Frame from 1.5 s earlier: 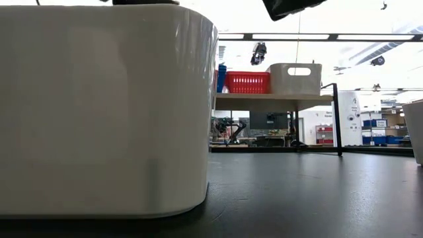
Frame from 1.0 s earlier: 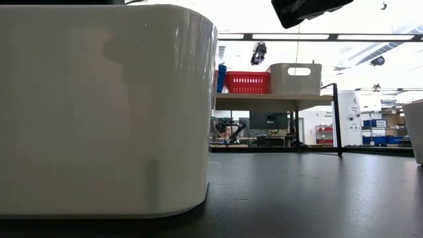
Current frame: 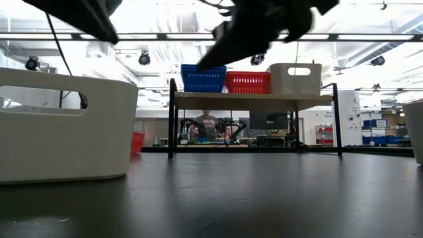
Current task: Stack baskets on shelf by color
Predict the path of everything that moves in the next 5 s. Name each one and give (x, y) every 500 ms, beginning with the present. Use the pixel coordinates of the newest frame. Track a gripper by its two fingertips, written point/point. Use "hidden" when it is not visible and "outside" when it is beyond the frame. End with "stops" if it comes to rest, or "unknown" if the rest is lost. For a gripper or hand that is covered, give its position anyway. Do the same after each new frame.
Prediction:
white plastic bin: (54, 124) (54, 124) (54, 124) (54, 124) (61, 115) (135, 63) (221, 3) (266, 5) (279, 33) (283, 51) (286, 58)
left gripper: (114, 44)/(118, 40) (112, 39)/(116, 35) (110, 35)/(115, 30) (109, 32)/(114, 26) (117, 23)/(121, 18) (127, 12)/(130, 8) (134, 8)/(137, 4) stops
right gripper: (196, 69)/(200, 70) (136, 74)/(145, 81) (76, 79)/(91, 92) (27, 83)/(46, 101) (46, 68)/(60, 82) outside outside outside (286, 15)/(288, 13) (287, 31)/(289, 30) (289, 41)/(291, 39)

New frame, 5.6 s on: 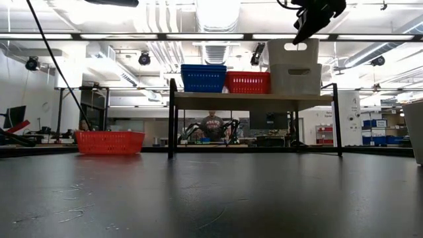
white plastic bin: (291, 62) (291, 63) (288, 61) (286, 59) (284, 52) (283, 58) (284, 60) (285, 64) (285, 68) (285, 73) (286, 74)
right gripper: (293, 44)/(295, 42) (294, 44)/(296, 42) (292, 42)/(295, 40) (290, 41)/(293, 39) (289, 33)/(292, 31) (287, 40)/(289, 38) (288, 42)/(291, 40) (282, 41)/(285, 40) (274, 40)/(277, 39) (266, 38)/(269, 38) (272, 43)/(276, 42)

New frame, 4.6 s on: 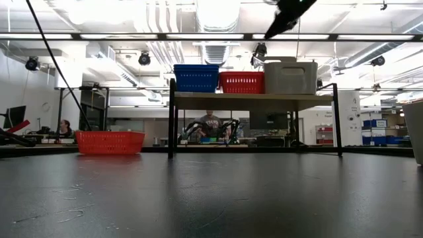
white plastic bin: (286, 74) (286, 74) (286, 74) (286, 74) (286, 74) (279, 66) (281, 55) (282, 59) (283, 68) (283, 73) (283, 73)
left gripper: outside outside (124, 3)/(130, 0) (122, 2)/(128, 0) (118, 0)/(124, 0) (118, 0)/(124, 0) outside outside outside outside (151, 27)/(155, 24)
right gripper: (264, 38)/(268, 38) (274, 44)/(278, 43) (262, 52)/(271, 51) (254, 60)/(266, 59) (254, 67)/(263, 65) (257, 53)/(261, 52) (263, 42)/(267, 41) (262, 44)/(267, 43) (258, 48)/(264, 48) (272, 43)/(277, 43) (305, 45)/(307, 45)

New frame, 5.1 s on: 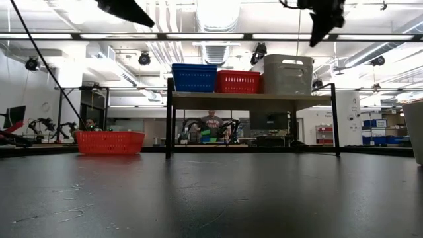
red slotted basket: (110, 143) (110, 143) (110, 143) (110, 143) (110, 143) (96, 140) (84, 130) (80, 115) (95, 117) (130, 135) (133, 143)
left gripper: (151, 27)/(155, 24) (161, 58)/(163, 55) (123, 87)/(130, 86) (114, 118)/(119, 115) (116, 133)/(120, 131) (105, 136)/(107, 134) (94, 123)/(97, 121) (90, 104)/(93, 101) (104, 104)/(109, 101) (141, 123)/(148, 121) (152, 98)/(164, 99)
right gripper: (311, 46)/(313, 46) (323, 62)/(325, 62) (326, 48)/(329, 48) (327, 43)/(331, 44) (331, 50)/(334, 51) (336, 41)/(339, 43) (339, 32)/(341, 35) (339, 31)/(342, 35) (343, 25)/(348, 32) (337, 30)/(349, 50) (288, 42)/(301, 67)

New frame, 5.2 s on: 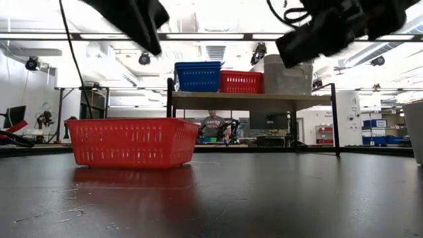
red slotted basket: (133, 143) (133, 143) (134, 142) (171, 103) (233, 39) (268, 5) (265, 16) (263, 25) (262, 26) (261, 27) (259, 20)
left gripper: (155, 56)/(161, 53) (155, 8)/(159, 5) (155, 5)/(158, 2) (166, 8)/(170, 5) (186, 16)/(189, 12) (200, 29)/(203, 25) (206, 49)/(210, 46) (210, 65)/(214, 63) (205, 68)/(209, 65) (200, 70)/(204, 67) (199, 66)/(202, 63)
right gripper: (276, 41)/(288, 67) (216, 57)/(219, 62) (190, 116)/(197, 123) outside outside outside outside (272, 18)/(270, 14) (272, 20)/(270, 16) (271, 22)/(269, 18) (268, 13)/(266, 10)

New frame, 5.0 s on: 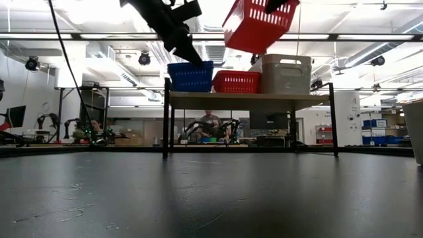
red slotted basket: (259, 20) (234, 18) (233, 44) (234, 67) (236, 72) (237, 76) stops
left gripper: (199, 66)/(202, 63) (198, 39)/(201, 36) (188, 21)/(191, 17) (180, 7)/(183, 3) (182, 10)/(184, 5) (183, 11)/(185, 7) (183, 10)/(185, 4) (167, 14)/(174, 1) (150, 18)/(163, 0) stops
right gripper: (268, 13)/(266, 10) (234, 10)/(233, 7) (232, 40)/(233, 37) (232, 65)/(234, 63) (234, 68)/(237, 66) (224, 55)/(227, 55) (225, 24)/(234, 26) (286, 9)/(306, 11) (341, 10)/(369, 11) outside outside

